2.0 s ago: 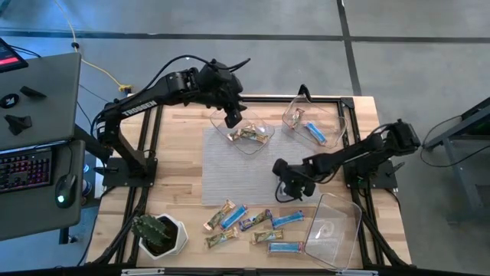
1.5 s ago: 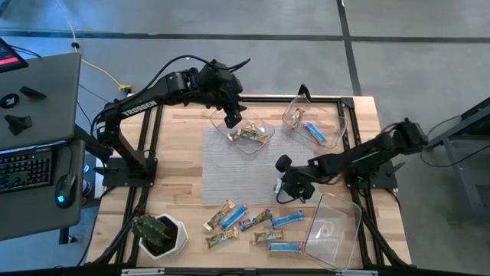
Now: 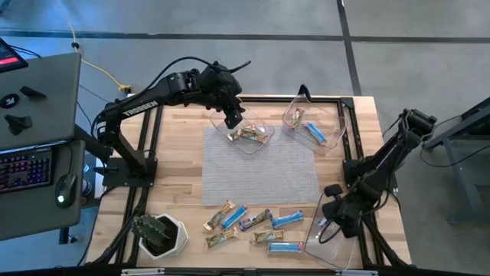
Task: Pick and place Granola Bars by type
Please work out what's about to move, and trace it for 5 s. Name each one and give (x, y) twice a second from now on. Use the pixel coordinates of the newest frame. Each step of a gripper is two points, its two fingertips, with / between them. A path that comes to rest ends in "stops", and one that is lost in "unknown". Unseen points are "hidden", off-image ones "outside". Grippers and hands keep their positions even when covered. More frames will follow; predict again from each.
blue and white granola bar: (329, 223) (328, 222) (328, 222) (329, 222) (329, 222) (334, 223) stops
blue granola bar: (288, 219) (288, 219) (288, 219) (288, 219) (288, 219) (288, 219) (288, 220) (289, 217) (294, 208) (299, 199) (319, 201)
clear plastic container: (333, 232) (333, 232) (333, 232) (333, 232) (333, 232) (334, 232) (338, 232) (344, 232) stops
robot's left gripper: (241, 102)/(245, 109) (241, 102)/(245, 109) (241, 103)/(244, 110) (239, 111)/(243, 118) (244, 114)/(247, 121) stops
robot's right gripper: (332, 220)/(331, 219) (330, 223)/(327, 217) (298, 207)/(296, 201) (283, 202)/(281, 196) (280, 209)/(278, 203) (286, 222)/(281, 214) (287, 225)/(283, 216) (290, 227)/(285, 219) (292, 223)/(289, 217) (291, 214)/(290, 213) (331, 201)/(331, 200)

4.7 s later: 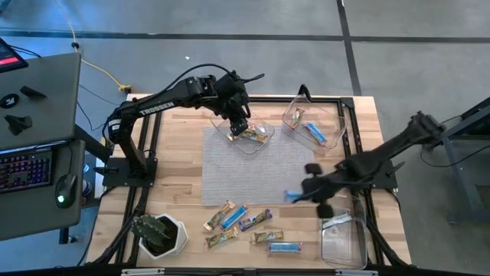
blue granola bar: (301, 195) (331, 205) (341, 210) stops
robot's right gripper: (302, 201)/(302, 198) (344, 205)/(343, 204) (344, 215)/(343, 213) (338, 227)/(336, 221) (315, 228)/(312, 221) (274, 209)/(271, 203) (259, 217)/(256, 211) (256, 217)/(253, 211) (259, 218)/(256, 212) (258, 211)/(256, 205) (263, 223)/(259, 215)

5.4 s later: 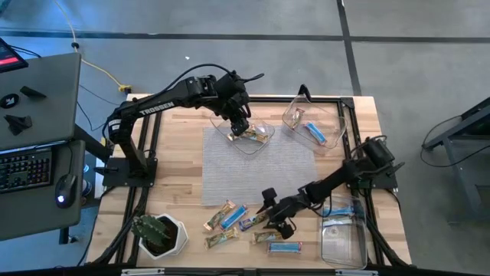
purple granola bar: (255, 220) (255, 220) (263, 216) (283, 215) (338, 225) (338, 223) (337, 229) (337, 232) stops
robot's left gripper: (244, 115)/(248, 122) (244, 115)/(248, 122) (244, 115)/(248, 122) (244, 115)/(248, 122) (244, 115)/(248, 122) (244, 115)/(248, 122) (244, 115)/(248, 122) (254, 108)/(258, 115) (260, 105)/(265, 109) (245, 175)/(250, 182) (223, 200)/(228, 207)
robot's right gripper: (263, 227)/(257, 214) (258, 222)/(255, 211) (258, 220)/(257, 216) (286, 214)/(284, 210) (352, 232)/(350, 227) (342, 229)/(340, 224) (344, 231)/(341, 223) (311, 191)/(310, 181) (308, 187)/(309, 178) (305, 203)/(305, 193) (303, 200)/(304, 190)

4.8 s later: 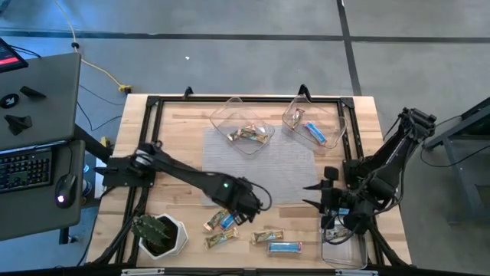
green and gold granola bar: (219, 215) (219, 215) (219, 215) (218, 215) (223, 208) (241, 171) (251, 137) (254, 134) (257, 139) (258, 143) (259, 144)
robot's left gripper: (232, 195)/(236, 202) (222, 207)/(227, 214) (223, 208)/(228, 214) (220, 208)/(225, 215) (226, 204)/(227, 207) (253, 170)/(254, 172) (263, 124)/(265, 125) (256, 136)/(258, 137) (262, 135)/(263, 137) (260, 140)/(264, 145) (253, 155)/(257, 158)

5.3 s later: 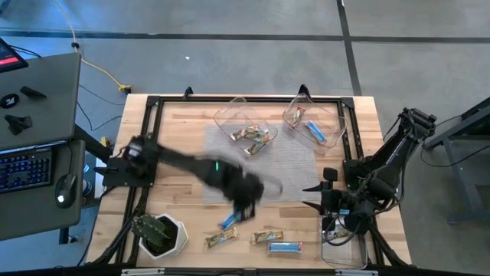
green and gold granola bar: (221, 238) (221, 238) (221, 238) (221, 238) hidden hidden (242, 121) (239, 124) stops
robot's left gripper: (246, 197)/(247, 203) (232, 234)/(233, 241) (224, 233)/(227, 245) (213, 234)/(217, 245) (219, 237)/(220, 240) (253, 181)/(254, 184) (248, 124)/(250, 127) (234, 123)/(237, 126) (242, 126)/(246, 131) (269, 171)/(271, 179) (260, 223)/(261, 232)

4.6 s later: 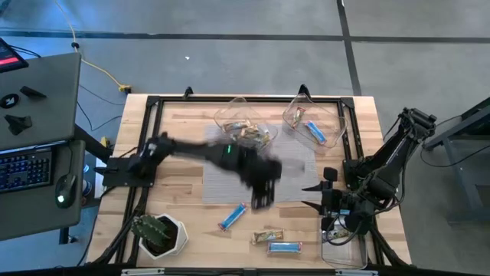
green and gold granola bar: (267, 236) (267, 236) hidden hidden hidden (269, 229) (263, 201) (256, 167) (248, 132) stops
robot's left gripper: (267, 186)/(269, 195) (260, 224)/(262, 233) (269, 229)/(269, 240) (263, 228)/(264, 241) (263, 230)/(264, 238) (272, 221)/(274, 227) (260, 151)/(263, 155) (249, 125)/(252, 128) (249, 128)/(252, 131) (251, 135)/(255, 141) (253, 154)/(257, 159)
robot's right gripper: (302, 201)/(302, 191) (301, 202)/(302, 192) (301, 202)/(302, 192) (302, 205)/(302, 195) (305, 215)/(304, 205) (307, 216)/(305, 207) (306, 217)/(304, 207) (305, 215)/(303, 205) (305, 215)/(304, 205) (305, 214)/(303, 205) (300, 213)/(298, 203)

